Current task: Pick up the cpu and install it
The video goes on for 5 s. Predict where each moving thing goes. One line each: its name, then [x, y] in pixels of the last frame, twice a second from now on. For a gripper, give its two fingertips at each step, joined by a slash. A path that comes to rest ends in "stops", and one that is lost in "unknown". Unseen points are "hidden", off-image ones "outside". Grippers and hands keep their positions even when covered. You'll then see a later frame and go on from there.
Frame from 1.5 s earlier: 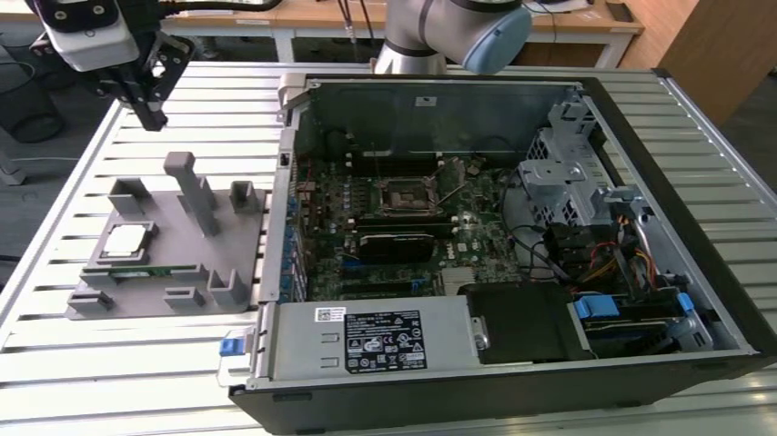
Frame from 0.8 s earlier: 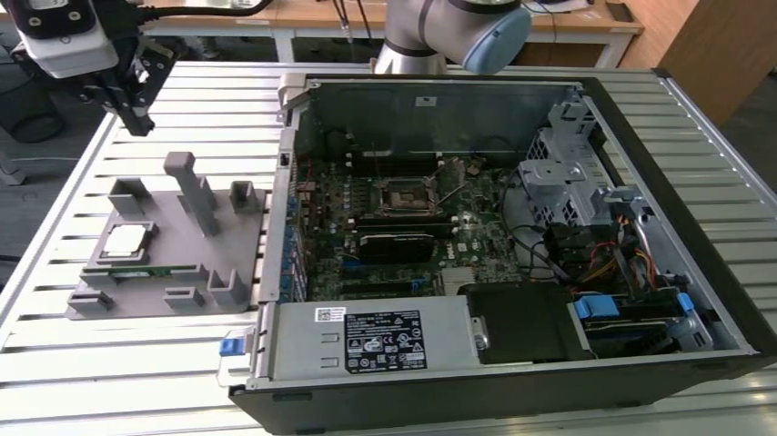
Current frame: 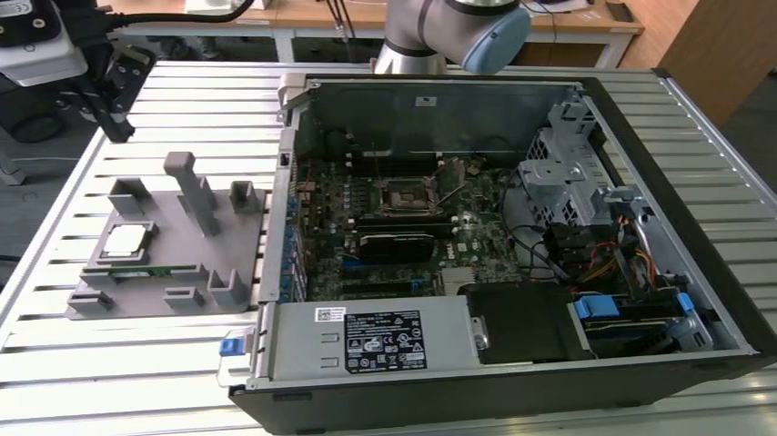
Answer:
gripper: [129, 141]/[128, 141] [119, 143]/[118, 143] [105, 143]/[104, 143] [94, 144]/[93, 144] [83, 144]/[82, 144] [74, 145]/[74, 145] [65, 146]/[64, 146] [57, 148]/[56, 148] [53, 151]/[52, 151] [51, 154]/[50, 154] [53, 162]/[53, 162]

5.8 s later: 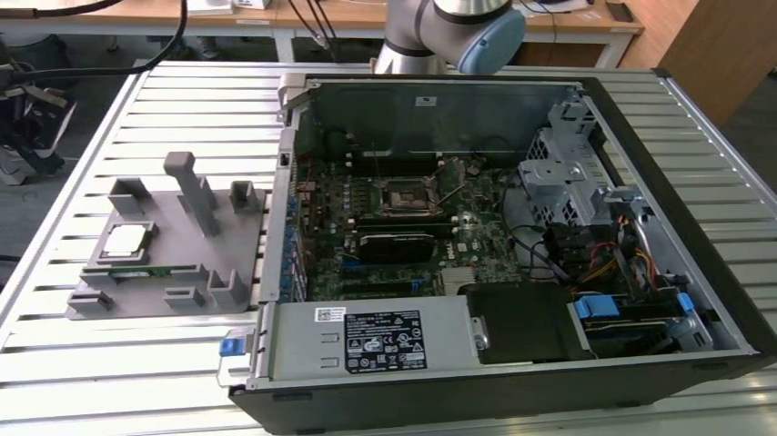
gripper: [58, 173]/[57, 172] [62, 178]/[61, 178] [72, 186]/[55, 185] [85, 189]/[49, 188] [96, 191]/[46, 190] [107, 193]/[56, 192] [111, 198]/[60, 197] [114, 203]/[64, 202] [117, 206]/[68, 206] [121, 209]/[72, 209] [123, 211]/[74, 211]

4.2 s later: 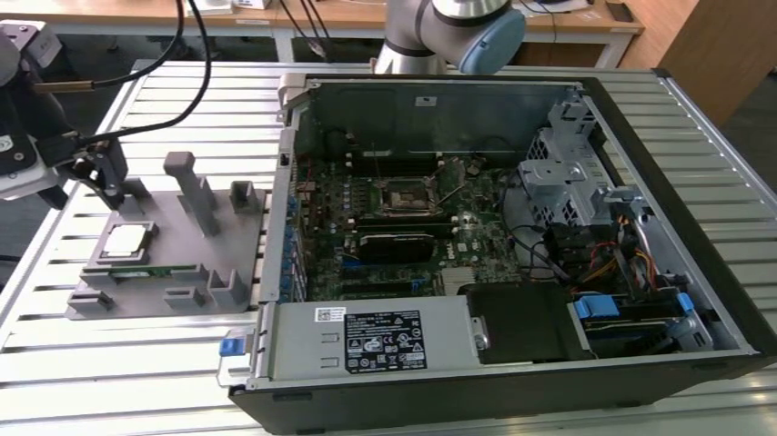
gripper: [119, 207]/[69, 207] [122, 210]/[73, 210] [124, 212]/[75, 212] [126, 215]/[77, 215] [127, 216]/[78, 219] [130, 220]/[82, 223] [133, 223]/[86, 225] [135, 225]/[88, 228] [137, 227]/[91, 230] [140, 231]/[94, 233] [142, 234]/[97, 237]

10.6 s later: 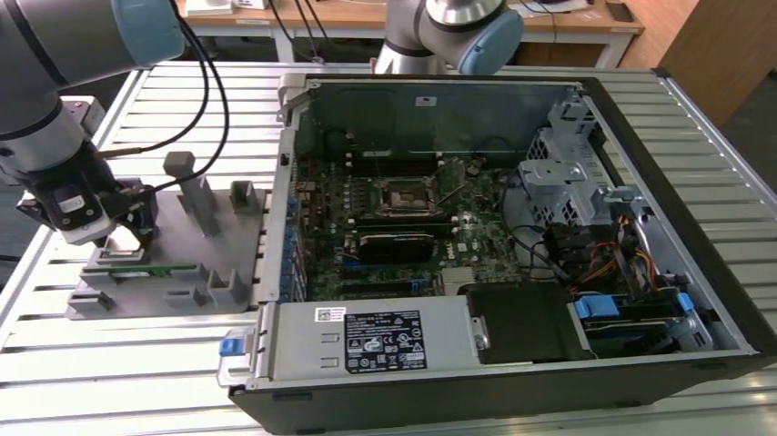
silver square CPU: [124, 240] [124, 240] [124, 240] [124, 240] [122, 237] [120, 233] [117, 230] [113, 226] [110, 222] [106, 219] [104, 216]
gripper: [146, 243]/[107, 244] [147, 242]/[107, 244] [147, 242]/[108, 244] [145, 243]/[111, 244] [144, 241]/[110, 243] [141, 238]/[106, 239] [139, 235]/[104, 237] [137, 232]/[101, 233] [134, 228]/[98, 229] [131, 223]/[94, 225] [128, 220]/[92, 222]

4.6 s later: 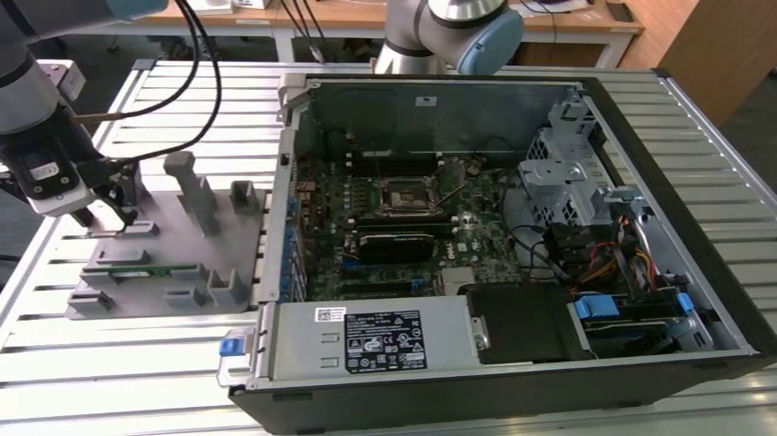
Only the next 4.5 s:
silver square CPU: [106, 218] [103, 215] [100, 213] [97, 210] [96, 208] [95, 206] stops
gripper: [130, 223]/[94, 224] [128, 220]/[91, 221] [126, 216]/[88, 218] [124, 214]/[86, 215] [122, 212]/[84, 213] [121, 210]/[83, 212] [121, 209]/[83, 211] stops

